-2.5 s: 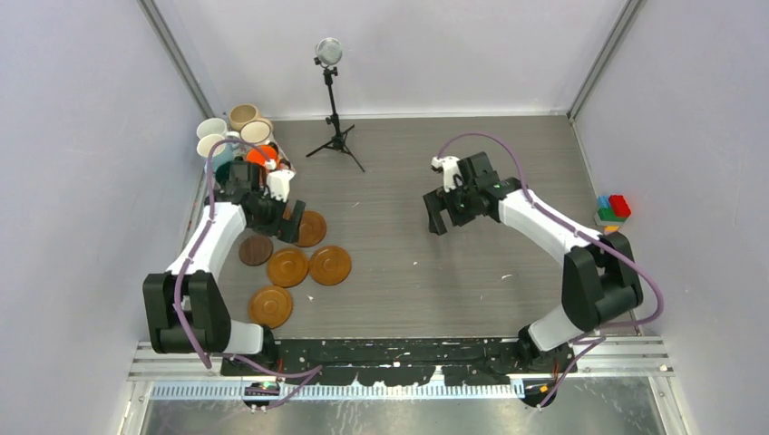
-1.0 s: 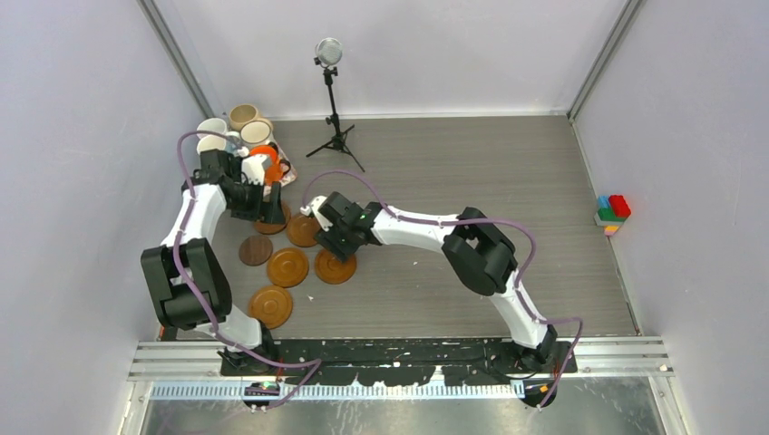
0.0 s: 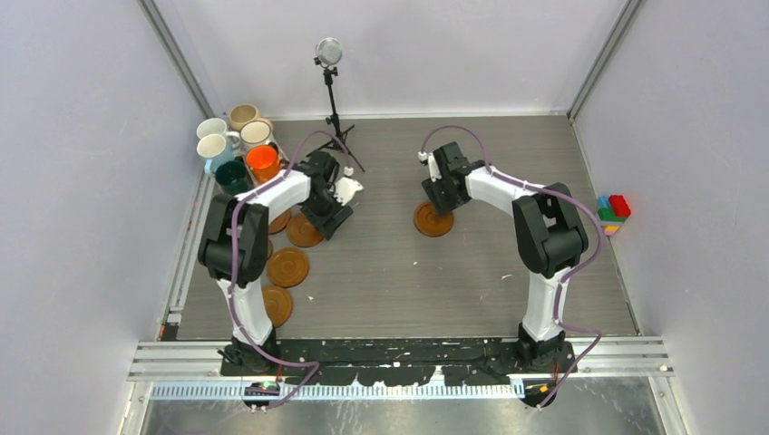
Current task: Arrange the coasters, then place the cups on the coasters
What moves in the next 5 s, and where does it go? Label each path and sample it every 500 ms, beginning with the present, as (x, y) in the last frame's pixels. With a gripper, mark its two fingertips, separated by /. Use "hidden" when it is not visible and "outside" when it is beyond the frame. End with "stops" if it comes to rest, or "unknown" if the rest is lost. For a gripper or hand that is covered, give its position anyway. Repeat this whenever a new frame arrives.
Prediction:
brown wooden coaster: (434, 219) (457, 212) (467, 208) (469, 207) (467, 203) (464, 197) (460, 187) stops
brown wooden coaster: (306, 228) (331, 224) (341, 222) (341, 222) (358, 214) (382, 201) (400, 189) stops
robot's left gripper: (318, 224)/(330, 237) (357, 213)/(365, 225) (380, 200)/(389, 213) (326, 197)/(340, 214) (331, 204)/(341, 217) (374, 186)/(381, 196) (392, 173)/(401, 182) (393, 168)/(407, 180) (390, 160)/(408, 175) stops
robot's right gripper: (439, 214)/(452, 207) (468, 206)/(482, 201) (475, 202)/(488, 198) (474, 202)/(486, 199) (474, 204)/(486, 200) (470, 194)/(481, 191) (466, 185)/(476, 182) (464, 180)/(476, 178) (460, 171)/(473, 169) (461, 175)/(474, 173) (461, 180)/(474, 177)

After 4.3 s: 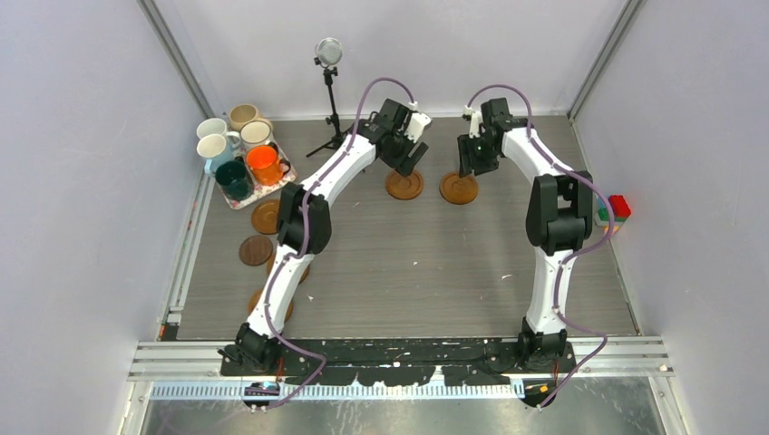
brown wooden coaster: (287, 267) (287, 267) (287, 267) (287, 267) (287, 267) (287, 267) (287, 267) (287, 267) (308, 265) (384, 254) (468, 239)
robot's left gripper: (393, 158)/(410, 172) (387, 166)/(405, 172) (400, 168)/(414, 172) (402, 173)/(415, 177) (358, 162)/(380, 174) (241, 231)/(267, 233) (226, 246)/(251, 247) (226, 245)/(251, 245) (230, 242)/(255, 243) (274, 232)/(297, 244) (320, 227)/(340, 245)
robot's right gripper: (460, 176)/(474, 174) (461, 180)/(474, 177) (461, 180)/(475, 178) (461, 183)/(475, 180) (442, 175)/(458, 171) (346, 207)/(362, 195) (303, 255)/(319, 239) (290, 263)/(306, 245) (305, 261)/(314, 249) (393, 249)/(402, 241) (478, 236)/(488, 233)

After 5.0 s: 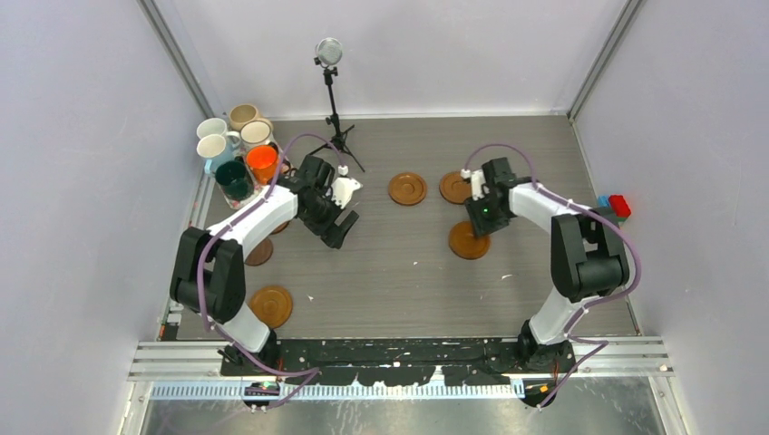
brown wooden coaster: (469, 239) (491, 218) (508, 200) (511, 190) stops
brown wooden coaster: (270, 306) (270, 306) (270, 306) (270, 306) (270, 306) (270, 306) (270, 306) (312, 291) (384, 272) (415, 269) (415, 269)
robot's left gripper: (320, 227)/(340, 245) (319, 225)/(341, 243) (318, 224)/(340, 242) (318, 224)/(340, 242) (305, 223)/(329, 241) (251, 262)/(272, 283) (261, 283)/(272, 301) (297, 277)/(301, 292) (405, 249)/(410, 264) (372, 218)/(388, 239) (306, 230)/(329, 245)
robot's right gripper: (478, 236)/(489, 232) (515, 214)/(525, 211) (516, 198)/(527, 196) (521, 189)/(531, 186) (513, 172)/(530, 170) (460, 191)/(481, 183) (459, 195)/(481, 188) (482, 198)/(504, 194) (508, 204)/(531, 202) (473, 224)/(493, 218) (418, 255)/(435, 239)

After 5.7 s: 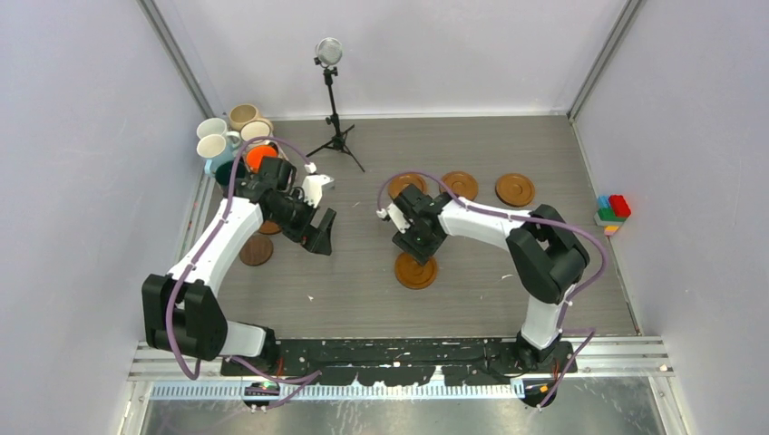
brown wooden coaster: (416, 269) (481, 258) (521, 250) (528, 247) stops
brown wooden coaster: (270, 217) (270, 217) (270, 217) (270, 217) (270, 217) (292, 223) (376, 248) (418, 273) (418, 273) (418, 273) (434, 263)
robot's left gripper: (309, 236)/(331, 251) (310, 239)/(332, 252) (305, 238)/(328, 251) (281, 226)/(305, 239) (274, 215)/(298, 229) (290, 221)/(309, 234) (393, 254)/(400, 277) (388, 239)/(399, 263) (278, 230)/(301, 239) (266, 241)/(287, 244) (253, 246)/(277, 251)
robot's right gripper: (422, 262)/(432, 250) (491, 251)/(502, 245) (532, 249)/(544, 246) (536, 245)/(549, 242) (531, 231)/(551, 227) (525, 224)/(544, 221) (518, 221)/(537, 219) (468, 221)/(485, 214) (415, 258)/(428, 241) (416, 268)/(427, 249) (440, 257)/(449, 247)

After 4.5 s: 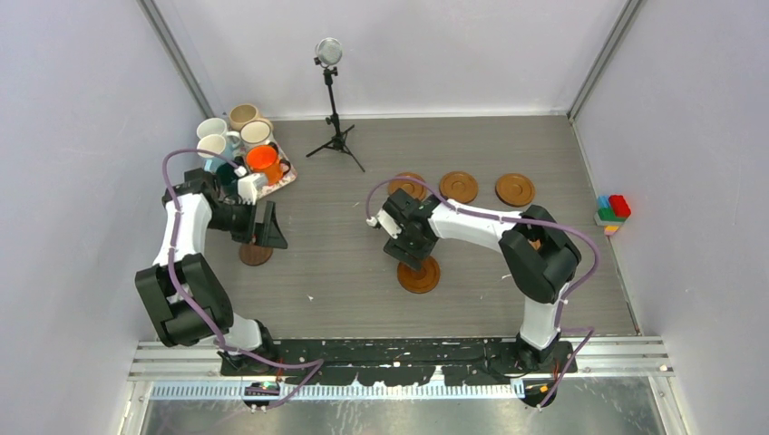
brown wooden coaster: (418, 273) (434, 263) (457, 255) (460, 254) stops
small dark wooden coaster: (255, 250) (255, 250) (255, 250) (255, 250) (255, 250) (255, 250) (261, 251) (312, 254) (369, 257) (406, 257) (411, 257)
robot's left gripper: (266, 240)/(287, 244) (254, 246)/(277, 251) (244, 246)/(269, 253) (245, 250)/(267, 258) (249, 244)/(266, 251) (252, 240)/(271, 250) (274, 248)/(284, 257) (326, 256)/(331, 268) (383, 265)/(385, 279) (415, 268)/(415, 282) (416, 267)/(417, 283)
robot's right gripper: (415, 268)/(427, 248) (439, 257)/(448, 247) (464, 249)/(473, 241) (467, 249)/(476, 240) (469, 248)/(478, 240) (469, 248)/(479, 240) (470, 246)/(480, 239) (466, 243)/(480, 233) (472, 242)/(486, 234) (478, 229)/(494, 223) (477, 231)/(493, 224)

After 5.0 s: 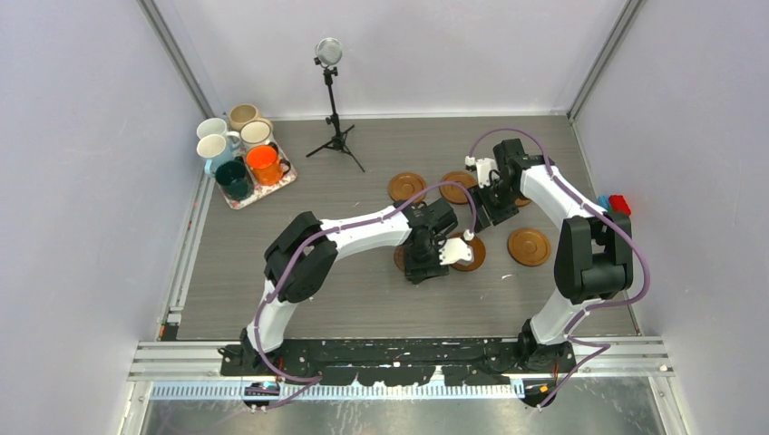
white patterned tray: (250, 169) (250, 169) (250, 169) (250, 169) (250, 169) (250, 169) (250, 169) (250, 169) (256, 179) (275, 208) (298, 224)
white mug: (214, 132) (214, 132) (214, 132) (214, 132) (214, 132) (214, 132) (214, 132) (214, 132) (224, 139) (244, 167) (273, 178)
light blue mug: (216, 151) (216, 151) (216, 151) (216, 151) (216, 151) (216, 151) (216, 151) (216, 151) (222, 159) (243, 190) (265, 203)
tan mug: (246, 120) (246, 120) (246, 120) (246, 120) (246, 120) (246, 120) (246, 120) (246, 120) (258, 128) (279, 154) (310, 170)
cream patterned mug: (257, 137) (257, 137) (257, 137) (257, 137) (257, 137) (257, 137) (257, 137) (257, 137) (266, 148) (288, 177) (314, 197)
orange mug: (264, 163) (264, 163) (264, 163) (264, 163) (264, 163) (264, 163) (264, 163) (264, 163) (268, 175) (289, 204) (310, 224)
dark green mug: (234, 179) (234, 179) (234, 179) (234, 179) (234, 179) (234, 179) (234, 179) (234, 179) (237, 188) (257, 220) (274, 236)
robot's left gripper: (417, 268)/(418, 283) (402, 260)/(404, 274) (401, 257)/(403, 271) (394, 250)/(397, 267) (358, 182)/(372, 208) (281, 178)/(295, 194) (280, 180)/(288, 192) (287, 184)/(287, 186) (288, 199)/(288, 200) (317, 231)/(318, 232) (331, 258)/(331, 259)
robot's right gripper: (477, 230)/(493, 224) (476, 231)/(492, 225) (476, 232)/(493, 225) (476, 232)/(492, 225) (467, 213)/(485, 206) (463, 219)/(481, 214) (463, 222)/(481, 217) (463, 222)/(481, 216) stops

